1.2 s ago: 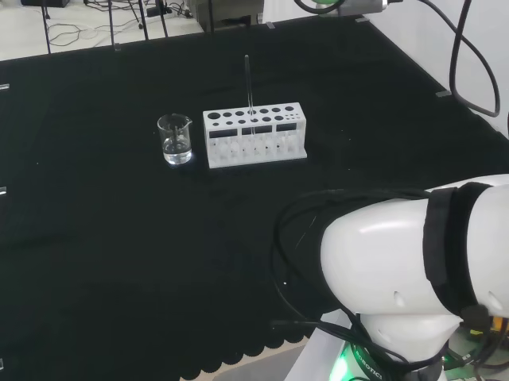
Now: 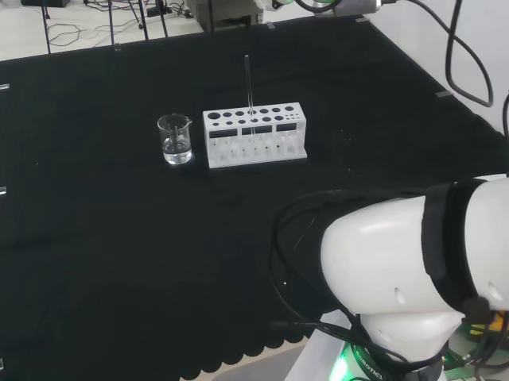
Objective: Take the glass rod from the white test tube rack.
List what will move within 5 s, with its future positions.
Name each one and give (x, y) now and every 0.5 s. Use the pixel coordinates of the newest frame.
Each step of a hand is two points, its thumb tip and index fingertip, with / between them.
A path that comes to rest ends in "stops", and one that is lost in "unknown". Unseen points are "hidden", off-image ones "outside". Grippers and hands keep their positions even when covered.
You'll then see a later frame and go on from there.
white robot hand: (260, 3)/(267, 0) (247, 6)/(256, 0) (238, 12)/(246, 0) (233, 23)/(242, 0) (233, 38)/(241, 0) (234, 53)/(241, 8) (237, 65)/(242, 19) (241, 74)/(243, 30) (247, 75)/(244, 47) (246, 75)/(246, 62) (246, 78)/(242, 60)

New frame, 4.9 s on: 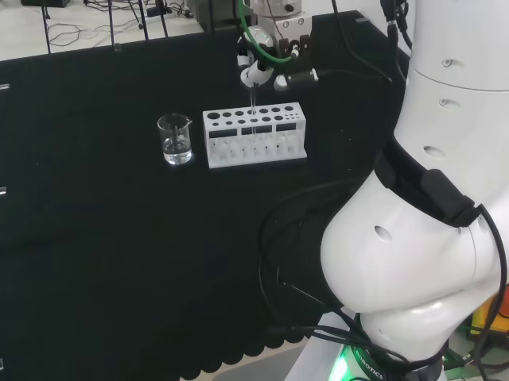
clear glass rod: (253, 103) (257, 104) (257, 104) (257, 104) (257, 104) (257, 104) (257, 104) (256, 100) (254, 95) (251, 73) (250, 54)
white robot hand: (246, 78)/(243, 62) (247, 81)/(240, 55) (253, 79)/(248, 53) (258, 78)/(254, 53) (257, 76)/(254, 55) (256, 75)/(254, 57) (258, 75)/(254, 57) (255, 69)/(251, 56) (252, 63)/(248, 55) (247, 40)/(242, 34) (245, 20)/(241, 12)

